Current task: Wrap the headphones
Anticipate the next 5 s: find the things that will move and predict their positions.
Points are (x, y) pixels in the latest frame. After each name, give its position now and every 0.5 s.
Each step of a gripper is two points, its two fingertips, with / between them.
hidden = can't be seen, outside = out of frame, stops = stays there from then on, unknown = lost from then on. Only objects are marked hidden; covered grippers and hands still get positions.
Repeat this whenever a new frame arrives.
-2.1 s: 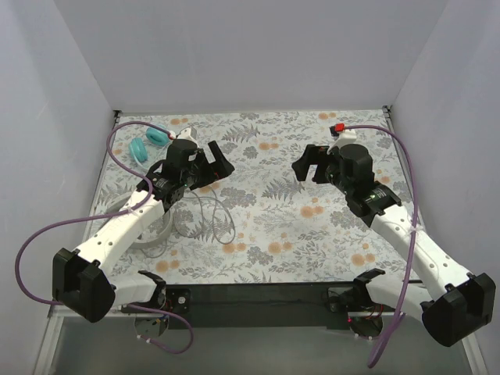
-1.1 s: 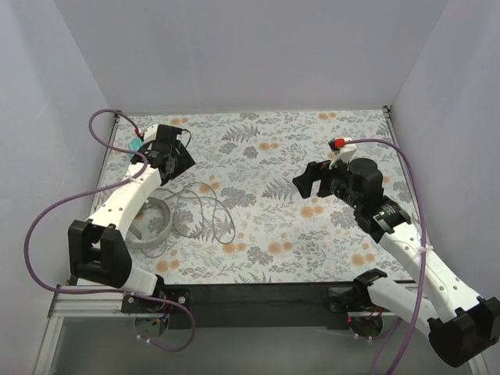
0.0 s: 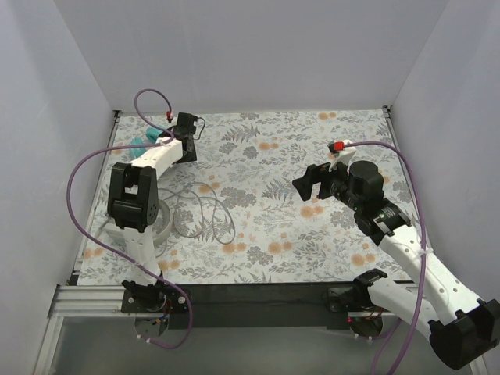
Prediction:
teal cat-ear headphones with cable: (152, 148) (153, 148) (163, 147) (192, 148) (211, 149) (210, 148) (208, 146) (207, 146) (211, 151) (224, 155) (227, 155)
robot's left gripper: (173, 162)/(185, 161) (176, 167)/(181, 167) (220, 148)/(221, 148) (261, 145)/(262, 145) (177, 115)/(189, 110) (180, 128)/(201, 120) (212, 155)/(227, 158) (215, 163)/(228, 168) (228, 163)/(231, 164) (243, 166)/(249, 168) (246, 169)/(249, 170)

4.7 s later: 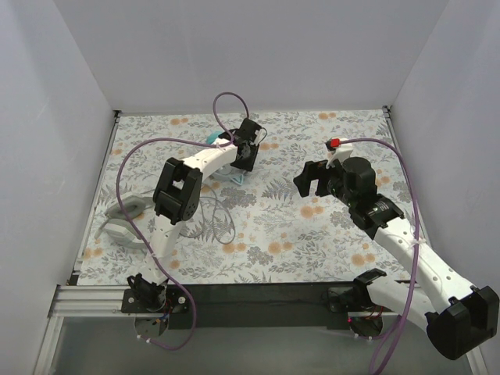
teal cat-ear headphones with cable: (224, 155) (228, 155) (252, 122) (232, 101) (226, 98) (224, 101) (223, 106) (223, 108) (223, 113) (221, 118) (219, 123)
robot's left gripper: (241, 169)/(248, 171) (250, 167)/(252, 168) (274, 118)/(277, 117) (247, 80)/(249, 78) (237, 80)/(238, 77) (231, 79)/(231, 77) (230, 86)/(230, 84) (229, 86)/(229, 83) (229, 92)/(229, 90) (228, 95)/(228, 93) (229, 106)/(230, 103)
robot's right gripper: (294, 179)/(318, 173) (295, 180)/(319, 174) (298, 174)/(323, 169) (289, 148)/(312, 140) (267, 134)/(285, 124) (252, 143)/(271, 129) (244, 124)/(264, 111) (239, 123)/(258, 110) (245, 117)/(251, 113) (249, 118)/(260, 111) (258, 136)/(268, 131)

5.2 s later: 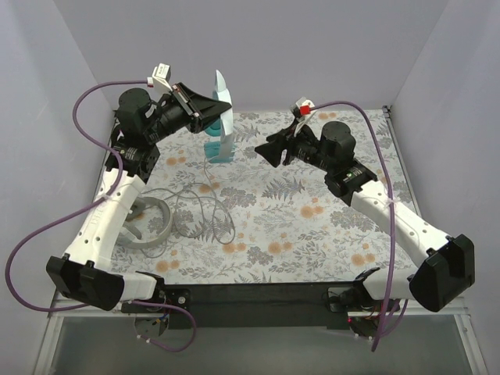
teal cat-ear headphones with cable: (219, 125) (219, 134) (216, 147) (216, 147) (217, 151) (218, 156) (219, 155) (220, 146) (228, 138) (242, 164) (236, 166)
robot's left gripper: (229, 106)/(230, 104) (227, 115)/(228, 112) (221, 129)/(221, 127) (222, 129)/(222, 127) (224, 135)/(224, 133) (226, 139)/(226, 137) (224, 139)/(224, 137) (224, 133)/(224, 132) (229, 136)/(228, 136) (248, 161)/(248, 160) (233, 164)/(233, 161)
robot's right gripper: (255, 148)/(266, 138) (256, 157)/(264, 141) (239, 179)/(241, 158) (231, 180)/(232, 171) (236, 154)/(236, 154) (290, 100)/(290, 100) (347, 100)/(347, 100) (327, 141)/(349, 139) (288, 135)/(308, 130) (285, 158)/(304, 156) (250, 169)/(269, 166)

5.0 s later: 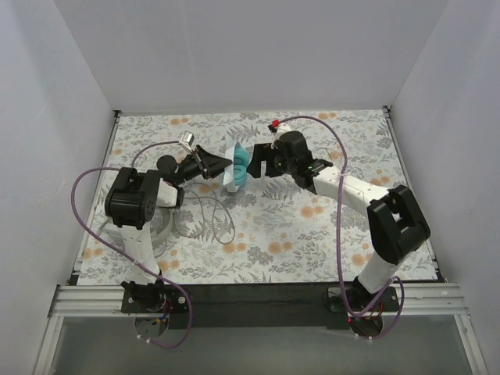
teal cat-ear headphones with cable: (236, 166) (220, 163) (214, 160) (215, 162) (216, 162) (216, 162) (217, 154) (219, 138) (226, 133) (232, 137) (232, 134)
robot's left gripper: (231, 165)/(231, 162) (211, 163)/(211, 156) (197, 160)/(201, 154) (192, 170)/(198, 165) (184, 170)/(194, 168) (186, 171)/(192, 170) (192, 168)/(195, 167) (183, 135)/(186, 134) (191, 137)/(194, 137) (198, 138)/(201, 137) (193, 137)/(196, 137)
robot's right gripper: (247, 169)/(266, 166) (229, 163)/(247, 160) (229, 164)/(247, 161) (232, 164)/(251, 161) (237, 164)/(256, 159) (241, 163)/(260, 158) (249, 161)/(268, 153) (274, 140)/(294, 133) (255, 127)/(275, 118) (236, 137)/(262, 128) (242, 143)/(267, 136)

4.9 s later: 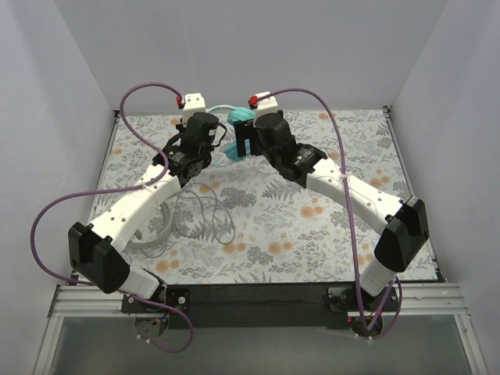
teal cat-ear headphones with cable: (230, 135) (232, 128) (231, 120) (228, 112) (227, 104) (222, 87) (218, 78) (211, 73) (219, 73) (227, 112) (235, 138)
robot's left gripper: (193, 137)/(197, 137) (197, 138)/(201, 137) (195, 133)/(199, 132) (190, 118)/(194, 117) (188, 113)/(192, 111) (185, 100)/(189, 98) (181, 93)/(184, 90) (173, 89)/(176, 87) (183, 89)/(187, 87) (189, 114)/(193, 113) (201, 138)/(205, 138)
robot's right gripper: (239, 140)/(265, 133) (247, 147)/(273, 139) (301, 134)/(328, 129) (290, 153)/(312, 147) (282, 141)/(300, 136) (279, 136)/(294, 132) (282, 135)/(295, 131) (291, 133)/(295, 132) (286, 153)/(286, 153) (255, 194)/(255, 194) (242, 170)/(242, 170)

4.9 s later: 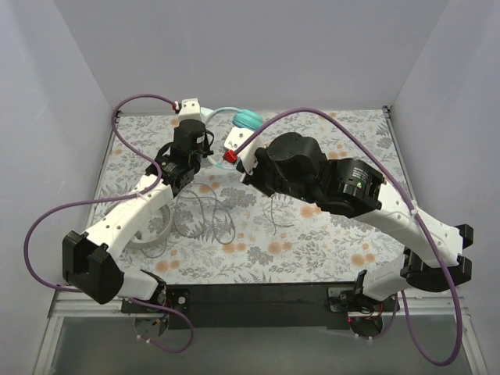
teal cat-ear headphones with cable: (234, 138) (237, 136) (233, 138) (235, 159) (235, 164) (225, 146) (222, 133) (218, 133) (216, 131) (215, 123) (209, 129)
robot's left gripper: (199, 138)/(203, 138) (205, 137)/(209, 136) (199, 134)/(203, 133) (204, 163)/(207, 162) (204, 164)/(207, 164) (190, 149)/(194, 149) (184, 135)/(188, 134) (179, 135)/(183, 134) (177, 133)/(181, 132) (176, 132)/(180, 130) (183, 143)/(186, 141)
robot's right gripper: (244, 170)/(244, 170) (229, 166)/(229, 166) (232, 162)/(232, 162) (219, 153)/(219, 153) (217, 148)/(217, 148) (252, 189)/(252, 188) (264, 194)/(279, 178) (269, 165)/(285, 149) (283, 146)/(300, 134) (271, 179)/(272, 178) (249, 205)/(250, 204)

